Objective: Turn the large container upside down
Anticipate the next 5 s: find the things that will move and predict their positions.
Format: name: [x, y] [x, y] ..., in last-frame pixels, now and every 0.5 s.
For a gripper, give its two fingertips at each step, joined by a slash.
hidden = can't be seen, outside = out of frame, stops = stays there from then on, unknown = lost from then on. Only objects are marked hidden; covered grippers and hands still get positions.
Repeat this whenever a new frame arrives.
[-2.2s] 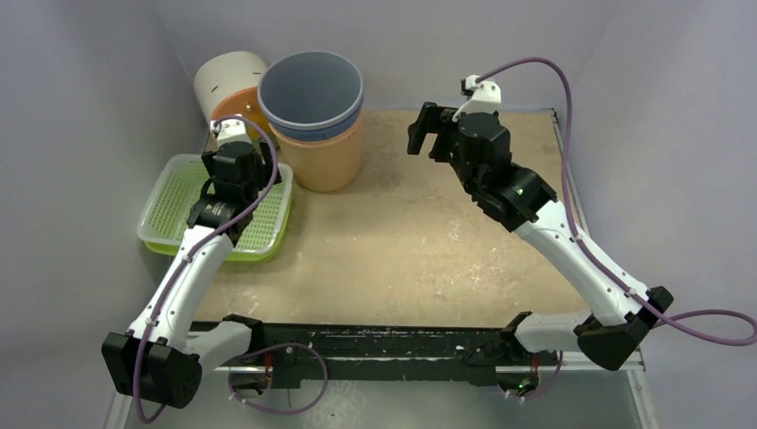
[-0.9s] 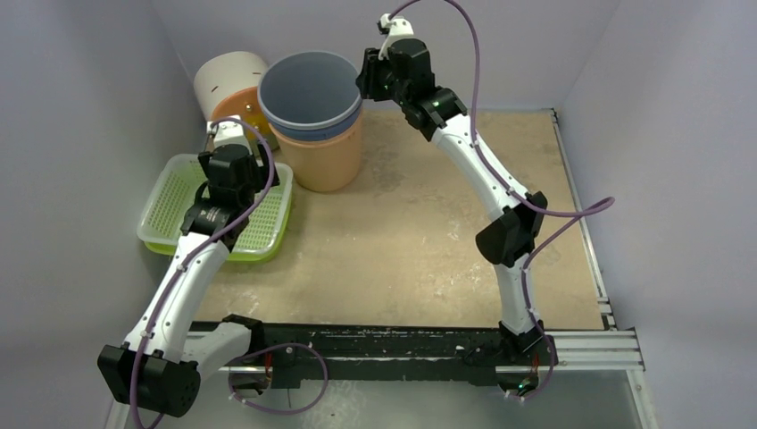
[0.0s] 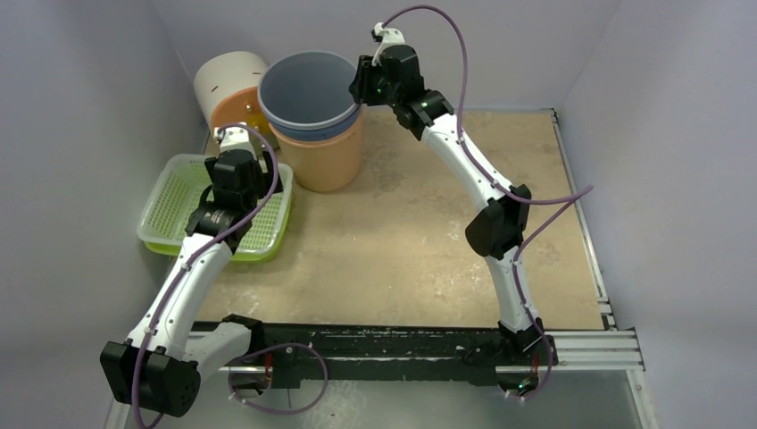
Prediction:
large grey bucket: [315, 115] [318, 100] [321, 85] [322, 64] [369, 88] [418, 115] [434, 149] [384, 196] [379, 204] stops
blue bucket: [317, 124] [324, 122] [331, 119] [338, 112] stops
orange printed bucket: [321, 142] [327, 141] [334, 141] [340, 139] stops
robot's left gripper: [237, 179]/[272, 172] [235, 180]/[270, 173] [227, 181]/[262, 172] [223, 183]/[259, 174] [223, 184]/[258, 175] [222, 184]/[257, 175] [223, 184]/[258, 175] stops
robot's right gripper: [350, 88]/[362, 87] [357, 85]/[358, 85] [367, 72]/[368, 72] [380, 24]/[381, 24] outside [533, 49]/[534, 49] [488, 124]/[489, 124] [430, 162]/[431, 162] [419, 164]/[427, 165] [419, 151]/[432, 150] [345, 211]/[355, 200]

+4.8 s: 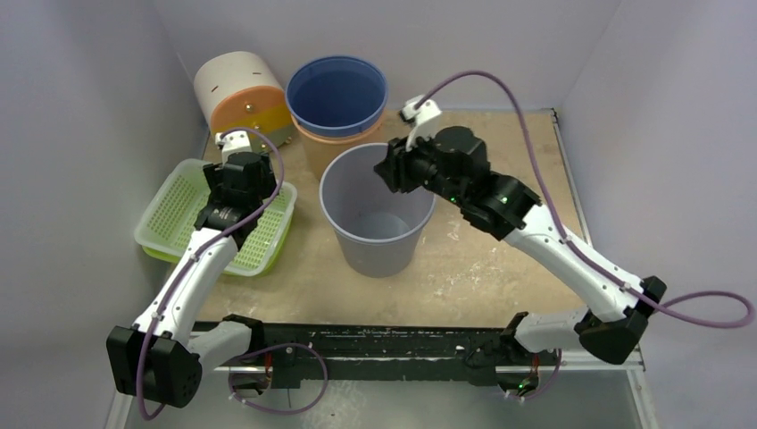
large grey bucket: [377, 209] [377, 209] [377, 209] [378, 209] [390, 210] [360, 202] [361, 207] [342, 212] [357, 225] [365, 218] [372, 210]
robot's left gripper: [227, 187]/[262, 179] [228, 187]/[262, 180] [228, 187]/[263, 180] [228, 187]/[262, 180] [228, 187]/[262, 180] [218, 176]/[254, 166] [212, 169]/[248, 158] [214, 167]/[250, 157] [218, 167]/[254, 157] [220, 167]/[255, 157] [216, 162]/[252, 152]
robot's right gripper: [375, 166]/[387, 159] [334, 243]/[344, 227] [341, 231]/[356, 212] [339, 240]/[353, 221] [347, 229]/[348, 228] [355, 203]/[356, 202] [361, 210]/[362, 210] [360, 211]/[361, 211] [397, 217]/[398, 217] [387, 216]/[387, 215] [399, 203]/[399, 203]

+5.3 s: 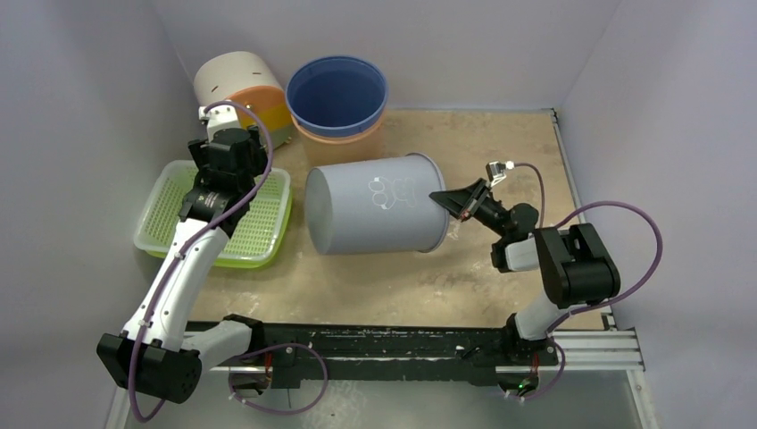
large grey bucket: [377, 205] [403, 183] [414, 185] [428, 188] [440, 191] [440, 191] [440, 191] [455, 184] [494, 169] [531, 153] [537, 151]
robot's left gripper: [217, 162]/[252, 153] [216, 162]/[252, 153] [221, 170]/[256, 161] [225, 169]/[260, 161] [228, 171]/[263, 164] stops
robot's right gripper: [430, 198]/[430, 198] [458, 207]/[457, 208] [463, 219]/[462, 222] [479, 204]/[479, 208] [506, 170]/[513, 175] [453, 77]/[485, 73] [327, 177]/[354, 155] [356, 209]/[386, 192] [417, 173]/[450, 166] [442, 148]/[473, 143] [452, 118]/[484, 111]

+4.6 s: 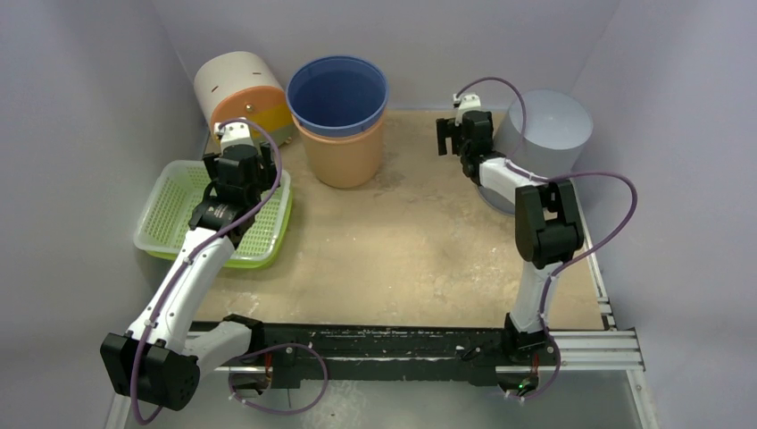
blue bucket: [337, 109] [337, 109] [337, 109] [336, 109] [339, 114] [357, 139] [365, 145] [376, 120] [368, 149] [365, 172] [372, 181]
orange printed bucket: [341, 137] [341, 137] [341, 137] [341, 137] [341, 142] [348, 158] [351, 162] hidden hidden [368, 159] [369, 154]
robot's right gripper: [445, 139]/[477, 134] [444, 116]/[476, 106] [399, 65]/[427, 53] [377, 86]/[397, 80] [377, 93]/[385, 90] [404, 121]/[405, 121] [411, 128]/[411, 128] [417, 86]/[418, 86] [413, 107]/[413, 107] [406, 145]/[407, 145] [414, 201]/[415, 201]

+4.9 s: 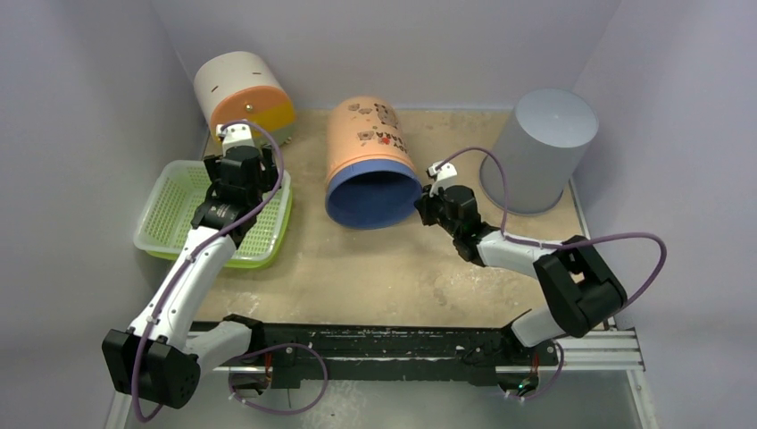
blue bucket: [373, 180] [370, 182] [370, 182] [370, 182] [372, 181] [374, 178] [375, 172] [370, 173] [384, 174] [404, 178] [416, 185]
orange printed bucket: [369, 154] [368, 156] [368, 156] [369, 156] [371, 155] [371, 153] [361, 150] [349, 159] [360, 165] [378, 169] [389, 179]
robot's left gripper: [231, 177]/[266, 170] [241, 172]/[276, 167] [297, 138]/[328, 138] [318, 146]/[348, 151] [316, 152]/[346, 157] [316, 157]/[346, 163] [308, 164]/[339, 171] [309, 163]/[340, 175] [339, 154]/[371, 162] [366, 148]/[398, 157] [293, 142]/[324, 138]
robot's right gripper: [416, 201]/[416, 201] [411, 203]/[423, 199] [394, 200]/[421, 192] [351, 193]/[373, 189] [343, 177]/[357, 177] [354, 168]/[365, 170] [363, 171]/[363, 171] [357, 188]/[357, 187] [373, 190]/[374, 190] [402, 190]/[403, 189] [409, 201]/[410, 200]

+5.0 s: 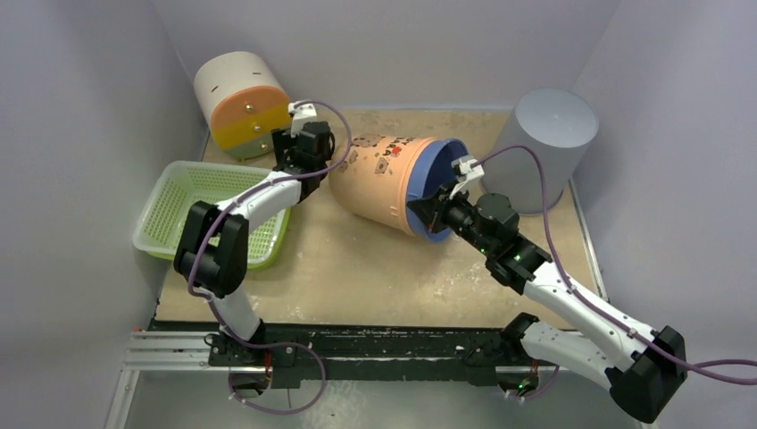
blue bucket: [416, 186] [412, 177] [405, 173] [401, 174] [400, 175] [403, 180] [408, 190] [422, 182] [434, 174] [426, 167] [426, 166]
orange printed bucket: [389, 181] [386, 170] [380, 166] [376, 166] [373, 166] [374, 172] [380, 182] [398, 171] [412, 160] [405, 153] [403, 152]
robot's left gripper: [286, 149]/[317, 144] [297, 147]/[330, 146] [330, 121]/[364, 124] [364, 138]/[395, 149] [374, 152]/[402, 167] [377, 148]/[409, 161] [387, 147]/[418, 159] [318, 137]/[350, 138] [346, 157]/[377, 170] [378, 151]/[405, 172] [394, 153]/[419, 173]
robot's right gripper: [410, 201]/[411, 200] [401, 198]/[402, 198] [395, 197]/[396, 197] [391, 199]/[392, 198] [391, 200]/[392, 200] [402, 205]/[403, 205] [419, 216]/[420, 216] [442, 218]/[443, 218] [426, 205]/[427, 205] [410, 197]/[411, 197] [407, 198]/[408, 198]

